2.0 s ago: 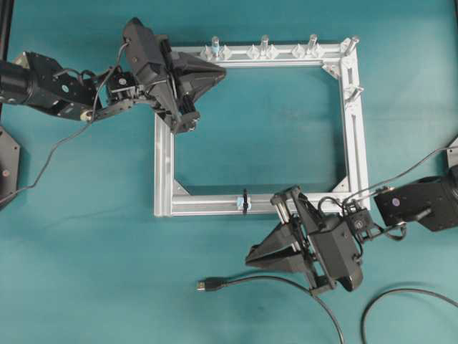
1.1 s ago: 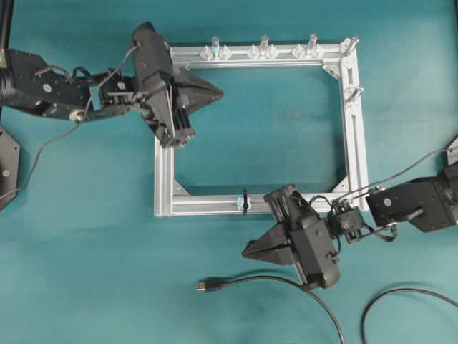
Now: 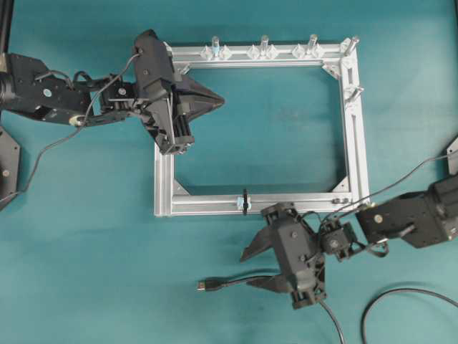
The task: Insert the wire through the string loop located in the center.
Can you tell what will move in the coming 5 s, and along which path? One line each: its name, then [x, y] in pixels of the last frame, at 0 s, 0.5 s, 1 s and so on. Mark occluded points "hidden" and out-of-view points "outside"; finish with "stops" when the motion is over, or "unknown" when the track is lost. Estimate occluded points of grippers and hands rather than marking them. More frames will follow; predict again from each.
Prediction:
black USB cable: [318, 299] [318, 299] [318, 299] [318, 299] [318, 299] [319, 299] [330, 296] [342, 293] [350, 290] [352, 280] [358, 266]
robot's left gripper: [212, 102] [210, 103] [210, 105] [210, 105] [209, 106] [210, 107] [208, 110] [206, 111] [205, 111] [205, 112] [205, 116]
robot's right gripper: [252, 273] [248, 287] [244, 286] [242, 286] [242, 282] [243, 282] [256, 277] [277, 269] [293, 262] [292, 244] [302, 209]

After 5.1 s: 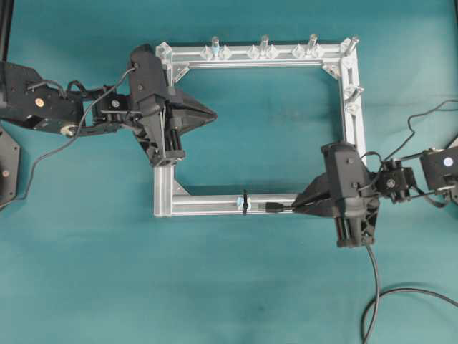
black USB cable: [359, 264] [360, 261] [361, 261] [358, 261] [355, 261] [349, 260] [344, 260] [338, 260] stops
robot's left gripper: [204, 116] [204, 117] [205, 123] [205, 123] [205, 123] [205, 123] [204, 123] [204, 123] [207, 159] [205, 194] [202, 198]
robot's right gripper: [303, 207] [305, 203] [306, 201] [306, 201] [294, 200] [270, 203] [258, 200] stops

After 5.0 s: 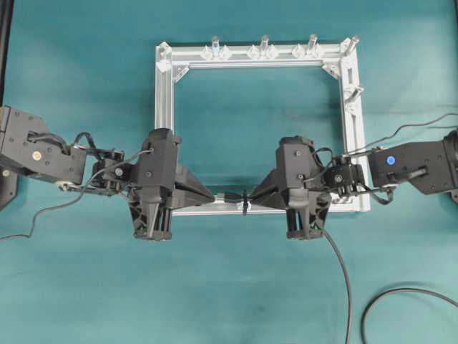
robot's left gripper: [202, 198] [200, 200] [206, 201] [211, 204] [222, 194] stops

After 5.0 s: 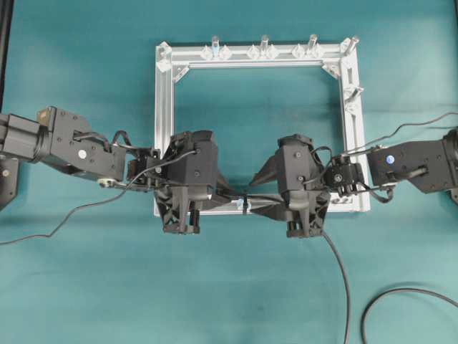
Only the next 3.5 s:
black USB cable: [336, 260] [321, 259] [301, 256] [290, 254] [278, 253] stops
robot's left gripper: [221, 193] [201, 191] [171, 188] [140, 185] [114, 182] [114, 186] [118, 192] [116, 193]
robot's right gripper: [258, 199] [263, 198] [278, 196] stops

